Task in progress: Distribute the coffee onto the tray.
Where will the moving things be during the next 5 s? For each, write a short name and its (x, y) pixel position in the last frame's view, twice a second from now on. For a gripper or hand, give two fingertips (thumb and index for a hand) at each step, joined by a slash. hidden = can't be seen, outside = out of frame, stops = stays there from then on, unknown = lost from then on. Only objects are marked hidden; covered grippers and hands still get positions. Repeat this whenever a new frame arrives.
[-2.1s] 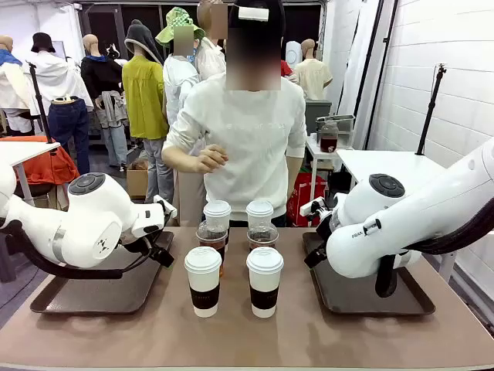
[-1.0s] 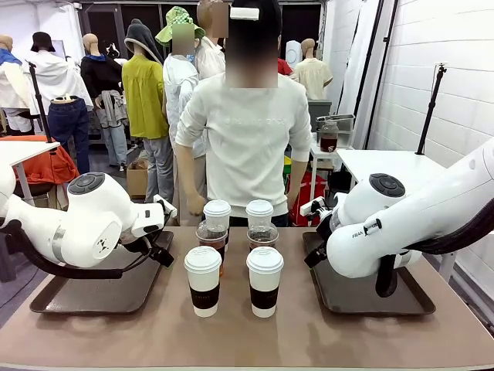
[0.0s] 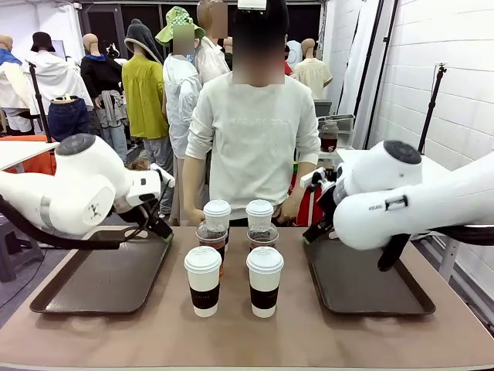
white paper coffee cup with black sleeve: (259, 226) (259, 226) (259, 226) (259, 226) (259, 226) (259, 226) (259, 221) (245, 199) (174, 190) (108, 221) (103, 228)
hand on the left: (205, 216)/(201, 225) (204, 219)/(200, 230) (205, 223)/(200, 234) (206, 224)/(201, 234) (214, 217)/(211, 226) (245, 190)/(250, 196) (263, 203)/(270, 208) (249, 181)/(252, 188) (184, 169)/(168, 181) (122, 200)/(91, 203) (126, 208)/(93, 202)
hand on the right: (276, 215)/(274, 222) (288, 227)/(289, 236) (293, 230)/(295, 240) (292, 231)/(294, 241) (291, 231)/(293, 241) (291, 231)/(293, 241) (291, 231)/(293, 241) (291, 231)/(293, 241) (292, 232)/(294, 242) (295, 231)/(297, 241) (303, 232)/(305, 242)
robot's left gripper: (172, 241)/(150, 227) (171, 226)/(149, 212) (167, 217)/(148, 201) (155, 200)/(141, 185) (149, 199)/(135, 186) stops
robot's right gripper: (328, 225)/(307, 239) (330, 209)/(309, 224) (332, 199)/(315, 214) (345, 185)/(331, 200) (343, 183)/(330, 197) (344, 182)/(330, 197) (344, 183)/(330, 197) (344, 182)/(330, 197) (348, 170)/(338, 185) (341, 165)/(340, 182) (338, 179)/(342, 194)

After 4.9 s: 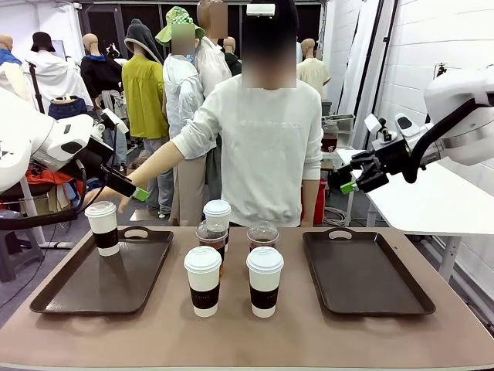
white paper coffee cup with black sleeve: (264, 281) (264, 281) (264, 281) (264, 281) (264, 281) (264, 281) (264, 281) (265, 276) (270, 247) (261, 216) (242, 184)
hand on the left: (121, 211)/(85, 206) (143, 198)/(127, 189) (161, 206)/(155, 199) (209, 225)/(204, 235) (201, 225)/(197, 236) (201, 226)/(197, 236) (203, 224)/(199, 235) (208, 217)/(205, 227) (218, 187)/(216, 197) (225, 166)/(221, 179) (230, 153)/(222, 168)
hand on the right: (302, 232)/(304, 242) (306, 233)/(308, 243) (301, 231)/(304, 241) (292, 228)/(295, 238) (286, 210)/(293, 218) (274, 174)/(280, 184) (260, 226)/(278, 242) (254, 241)/(268, 271) (263, 211)/(274, 235) (257, 184)/(262, 203) (239, 160)/(239, 175)
robot's right gripper: (339, 175)/(342, 190) (336, 187)/(340, 200) (338, 187)/(342, 201) (331, 197)/(336, 210) (325, 210)/(330, 224) (321, 218)/(325, 232) (312, 220)/(315, 234) (298, 227)/(302, 240) (318, 220)/(321, 233) (322, 223)/(325, 235) (322, 223)/(325, 236)

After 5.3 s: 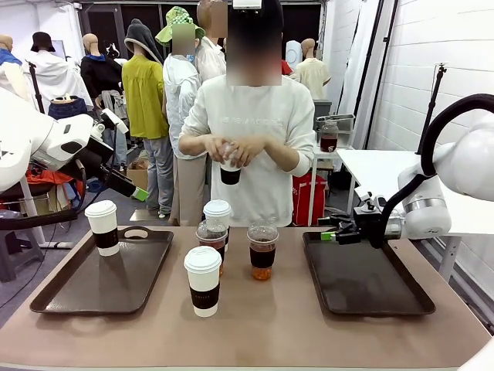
white paper coffee cup with black sleeve: (230, 165) (151, 190) (86, 227) (75, 246) stops
clear plastic cup of iced coffee: (262, 250) (262, 250) (262, 250) (262, 250) (262, 250) (262, 250) (262, 250) (262, 250) (261, 250) (269, 238) (291, 222)
hand on the left: (233, 145)/(223, 162) (160, 169)/(142, 176) (102, 208)/(69, 207) (95, 228)/(54, 224) (201, 196)/(197, 195) (220, 211)/(218, 221) (216, 222)/(212, 233) (215, 223)/(211, 234) (212, 215)/(205, 222) (224, 209)/(209, 214) (226, 200)/(208, 204)
hand on the right: (228, 145)/(225, 158) (261, 185)/(259, 195) (292, 218)/(294, 226) (297, 224)/(302, 232) (297, 227)/(300, 236) (304, 230)/(306, 240) (305, 231)/(307, 241) (302, 230)/(305, 240) (296, 228)/(299, 238) stops
robot's right gripper: (319, 224)/(322, 236) (302, 228)/(304, 241) (291, 238)/(293, 251) (282, 243)/(285, 257) (274, 246)/(277, 260) (268, 246)/(272, 260) (263, 248)/(267, 262) (259, 249)/(263, 262) (256, 251)/(260, 261) (257, 250)/(260, 258) (282, 221)/(285, 228)

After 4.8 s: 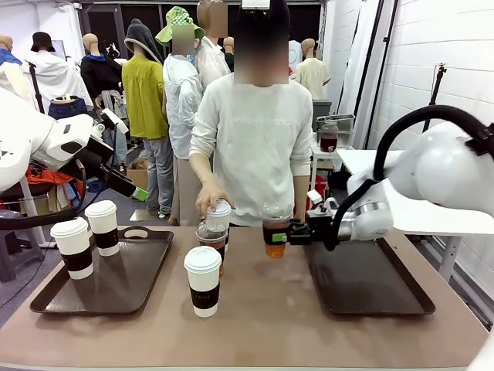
white paper coffee cup with black sleeve: (218, 225) (205, 210) (151, 226) (87, 250) (57, 267) stops
clear plastic cup of iced coffee: (276, 228) (314, 214) (325, 214) (330, 217) (332, 220) (330, 222) stops
hand on the left: (233, 207)/(214, 209) (216, 188)/(200, 196) (164, 207)/(139, 211) (103, 234)/(66, 234) (77, 248)/(35, 247) (118, 232)/(79, 228) (227, 196)/(235, 197) (231, 201)/(237, 203) (237, 184)/(241, 185) (227, 195)/(213, 204) (224, 244)/(201, 261)
hand on the right: (295, 227)/(297, 237) (295, 228)/(297, 238) (292, 227)/(295, 238) (289, 227)/(291, 237) (289, 226)/(291, 237) (293, 227)/(296, 237) (301, 228)/(304, 238) (306, 229)/(308, 239) (302, 228)/(305, 239) (298, 227)/(300, 237) (294, 225)/(297, 235)
robot's right gripper: (268, 233)/(271, 241) (308, 213)/(310, 221) (327, 214)/(329, 222) (327, 217)/(329, 225) (327, 222)/(329, 231) (326, 222)/(327, 230) (326, 225)/(327, 232) (326, 226)/(326, 232) (329, 224)/(330, 232) (333, 223)/(333, 230) (340, 227)/(340, 234)

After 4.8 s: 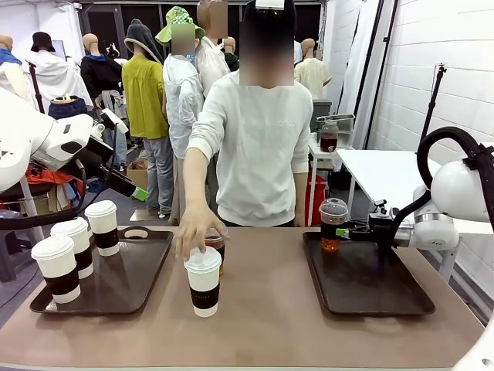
white paper coffee cup with black sleeve: (203, 281) (202, 281) (173, 244) (161, 238) (149, 231) (137, 225) stops
hand on the left: (226, 236)/(202, 251) (221, 256)/(198, 275) (193, 220)/(168, 226) (180, 216)/(157, 222) (167, 212)/(147, 218) (154, 209)/(136, 215) (220, 206)/(221, 211) (227, 216)/(225, 225) (218, 223)/(214, 234) (221, 222)/(216, 233) (226, 219)/(223, 230)
hand on the right: (295, 226)/(297, 236) (293, 225)/(296, 235) (294, 225)/(296, 235) (296, 225)/(298, 235) (297, 226)/(299, 236) (299, 226)/(301, 237) (302, 227)/(304, 237) (303, 228)/(305, 238) (306, 230)/(308, 240) (303, 228)/(305, 238) (295, 219)/(295, 229)
robot's right gripper: (337, 225)/(337, 232) (345, 230)/(345, 236) (348, 231)/(347, 238) (348, 231)/(347, 238) (348, 232)/(347, 238) (340, 238)/(341, 245) (319, 243)/(321, 254) (294, 242)/(294, 254) (275, 238)/(273, 251) (274, 239)/(273, 252) (270, 240)/(269, 253)

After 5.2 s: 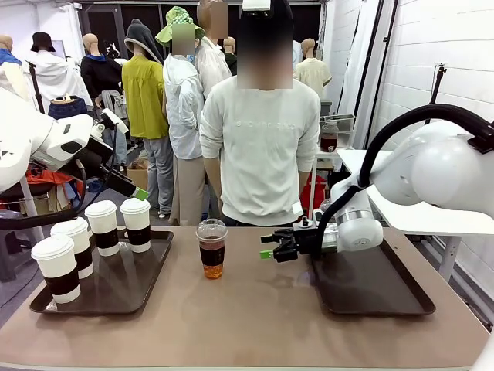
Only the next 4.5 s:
hand on the left: (228, 217)/(226, 229) (229, 216)/(228, 227) (230, 215)/(230, 226) (230, 215)/(230, 226) (229, 215)/(229, 226) (230, 215)/(230, 226) (230, 215)/(230, 226) (228, 215)/(228, 225) (224, 213)/(224, 224) (219, 213)/(219, 223)
hand on the right: (292, 215)/(290, 225) (290, 213)/(288, 223) (289, 212)/(287, 222) (289, 212)/(287, 222) (289, 212)/(287, 222) (290, 212)/(287, 222) (290, 212)/(288, 222) (288, 212)/(286, 222) (283, 211)/(281, 222) (278, 211)/(276, 221)
robot's right gripper: (261, 241)/(261, 254) (243, 241)/(243, 254) (232, 244)/(232, 257) (225, 244)/(225, 258) (219, 243)/(219, 256) (213, 246)/(214, 259) (208, 250)/(209, 262) (203, 255)/(206, 268) stops

